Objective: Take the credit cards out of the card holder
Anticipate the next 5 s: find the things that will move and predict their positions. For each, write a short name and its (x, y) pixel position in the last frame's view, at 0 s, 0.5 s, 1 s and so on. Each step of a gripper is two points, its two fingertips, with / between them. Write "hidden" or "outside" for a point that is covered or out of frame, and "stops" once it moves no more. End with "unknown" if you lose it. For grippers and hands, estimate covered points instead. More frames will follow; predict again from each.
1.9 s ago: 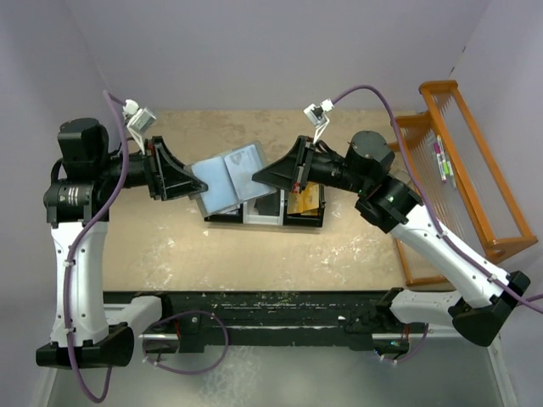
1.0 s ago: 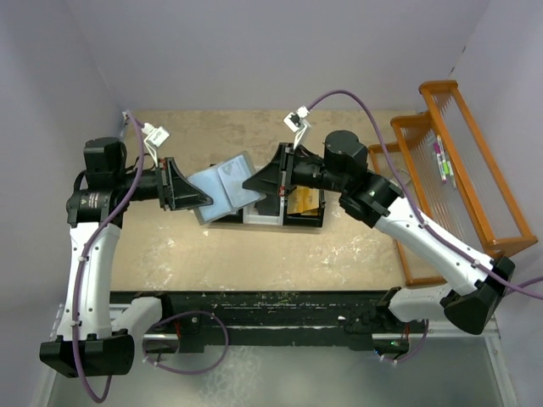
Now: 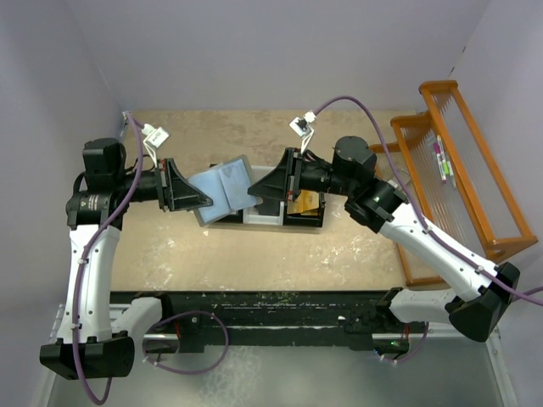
grey card holder with blue sleeves: (224, 190) (222, 191) (222, 191) (221, 190) (221, 189) (219, 190) (214, 189) (209, 195) (203, 198) (207, 202) (218, 198)
silver credit card: (238, 184) (235, 186) (235, 186) (234, 184) (234, 184) (232, 185) (225, 184) (221, 189) (215, 191) (219, 195) (230, 190)
robot's left gripper: (213, 198)/(213, 199) (212, 198)/(212, 199) (212, 198)/(212, 199) (211, 198)/(211, 199) (211, 198)/(211, 199) (211, 200)/(211, 200) (209, 192)/(212, 201) (196, 176)/(208, 188) (195, 177)/(208, 185) (199, 186)/(205, 190) (205, 195)/(211, 204)
robot's right gripper: (248, 190)/(250, 189) (247, 191)/(247, 190) (247, 192)/(247, 191) (246, 190)/(247, 190) (246, 187)/(247, 186) (239, 196)/(240, 193) (230, 193)/(231, 192) (227, 198)/(228, 197) (219, 201)/(220, 201) (225, 204)/(225, 204) (237, 197)/(237, 197)

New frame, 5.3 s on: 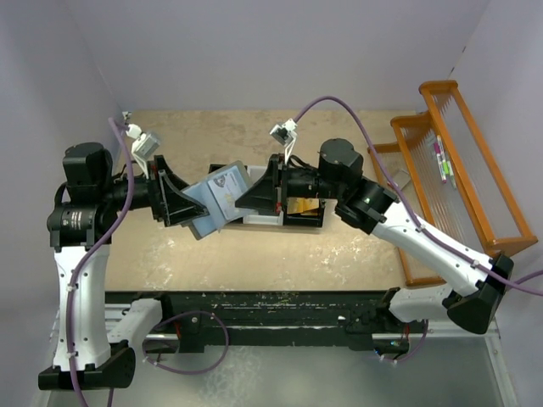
grey card holder with blue sleeves: (217, 199) (208, 209) (200, 219) (196, 221) (201, 211) (206, 211) (211, 216) (216, 221) (220, 217) (223, 211) (227, 206)
silver credit card: (229, 192) (220, 198) (212, 204) (207, 204) (211, 194) (211, 195) (210, 201) (210, 207) (210, 204) (210, 202) (210, 199)
robot's left gripper: (205, 194)/(210, 208) (194, 175)/(204, 197) (204, 184)/(210, 198) (210, 207)/(211, 210) (211, 194)/(211, 195) (208, 181)/(210, 187) (202, 189)/(208, 207) (205, 205)/(209, 219) (210, 202)/(211, 203) (214, 197)/(214, 198) (214, 195)/(214, 206)
robot's right gripper: (236, 201)/(236, 201) (234, 210)/(234, 209) (225, 214)/(225, 213) (213, 219)/(214, 217) (225, 206)/(226, 195) (215, 200)/(215, 200) (218, 213)/(218, 213) (218, 214)/(218, 214) (224, 216)/(230, 204) (223, 195)/(223, 192) (221, 199)/(221, 199)

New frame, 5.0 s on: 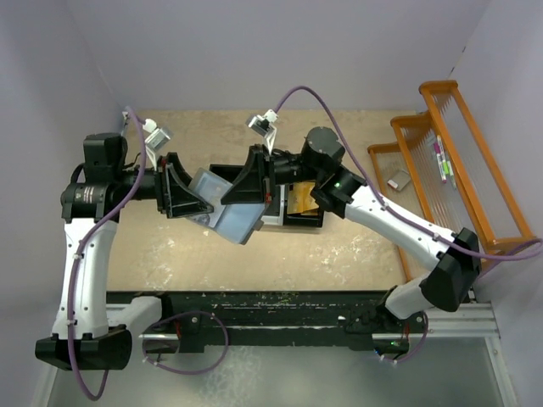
grey card holder with blue sleeves: (227, 206) (227, 207) (227, 209) (221, 197) (218, 188) (219, 186) (220, 186) (222, 189) (222, 186) (192, 173) (201, 181)
silver credit card: (210, 199) (210, 202) (211, 204) (208, 194) (205, 186) (208, 185) (211, 186) (217, 189) (230, 190) (250, 189) (232, 192)
robot's left gripper: (214, 195)/(214, 206) (215, 204)/(214, 211) (215, 210)/(215, 211) (211, 194)/(212, 195) (207, 186)/(208, 186) (210, 185)/(211, 185) (213, 186)/(213, 187) (213, 189)/(214, 190) (212, 185)/(212, 185) (183, 172)/(184, 172) (188, 179)/(189, 180)
robot's right gripper: (221, 199)/(221, 199) (223, 206)/(223, 205) (225, 208)/(224, 198) (262, 168)/(268, 157) (222, 202)/(229, 199) (218, 197)/(222, 196) (223, 195)/(223, 195) (226, 198)/(226, 198) (239, 199)/(239, 199) (259, 197)/(259, 197) (237, 187)/(237, 187)

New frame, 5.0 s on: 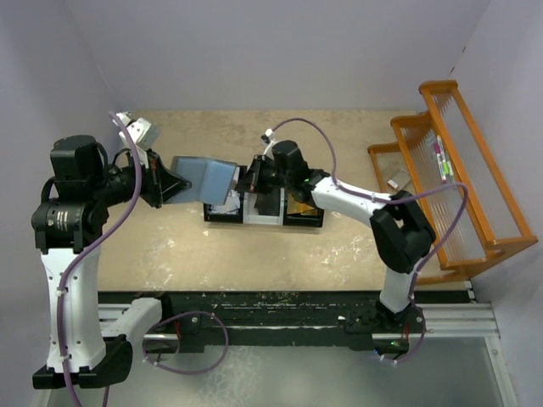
grey card holder with blue sleeves: (202, 181) (209, 187) (215, 192) (219, 194) (221, 195) (218, 197) (221, 201) (223, 203) (225, 205) stops
robot's left gripper: (189, 180)/(190, 181) (199, 187)/(200, 188) (202, 189)/(202, 190) (206, 189)/(207, 190) (208, 192)/(208, 193) (208, 193)/(208, 194) (208, 193)/(210, 201) (207, 198)/(209, 206) (207, 203)/(208, 209) (201, 202)/(204, 208) (200, 205)/(202, 211)
robot's right gripper: (235, 188)/(235, 188) (227, 199)/(227, 199) (220, 191)/(234, 193) (270, 145)/(284, 144) (234, 181)/(236, 170) (224, 195)/(227, 187) (225, 197)/(225, 197) (230, 198)/(230, 198) (232, 199)/(232, 199) stops

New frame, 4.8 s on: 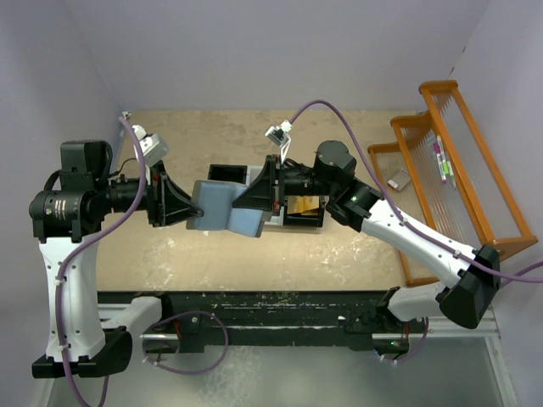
grey card holder with blue sleeves: (227, 208) (227, 208) (227, 207) (227, 206) (227, 204) (225, 202) (224, 199) (226, 203) (232, 215) stops
robot's left gripper: (201, 204)/(204, 210) (198, 205)/(201, 210) (197, 205)/(199, 208) (202, 205)/(203, 207) (206, 206)/(207, 207) (208, 207)/(208, 207) (207, 204)/(207, 205) (208, 206)/(209, 207) (206, 204)/(207, 209) (206, 211)/(207, 215) (207, 217)/(207, 219)
robot's right gripper: (233, 202)/(233, 202) (233, 203)/(233, 202) (234, 204)/(234, 203) (233, 201)/(233, 201) (232, 200)/(232, 200) (232, 208)/(232, 195) (220, 189)/(224, 183) (229, 189)/(229, 189) (231, 200)/(232, 200) (233, 202)/(233, 201) (238, 205)/(238, 204)

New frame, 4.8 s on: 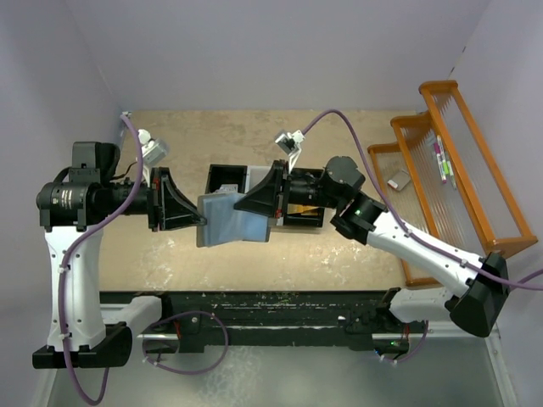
grey card holder with blue sleeves: (233, 219) (237, 218) (234, 208) (226, 199) (222, 198) (223, 198) (227, 198) (225, 198) (226, 197) (229, 188) (241, 189)
black credit card: hidden hidden hidden hidden hidden hidden (213, 199) (212, 198) (214, 198) (220, 188) (233, 189)
robot's left gripper: (207, 215)/(207, 218) (208, 214)/(208, 215) (208, 205)/(208, 205) (202, 196)/(203, 197) (202, 194)/(202, 195) (203, 196)/(203, 196) (202, 195)/(203, 195) (200, 192)/(200, 193) (202, 195)/(202, 195) (207, 196)/(212, 201) (210, 200)/(216, 207)
robot's right gripper: (235, 204)/(235, 204) (241, 205)/(241, 204) (241, 211)/(238, 195) (219, 195)/(236, 182) (207, 198)/(229, 186) (222, 203)/(242, 193) (236, 208)/(246, 195) (229, 205)/(239, 193) (236, 200)/(237, 199) (240, 188)/(241, 188) (254, 190)/(256, 190)

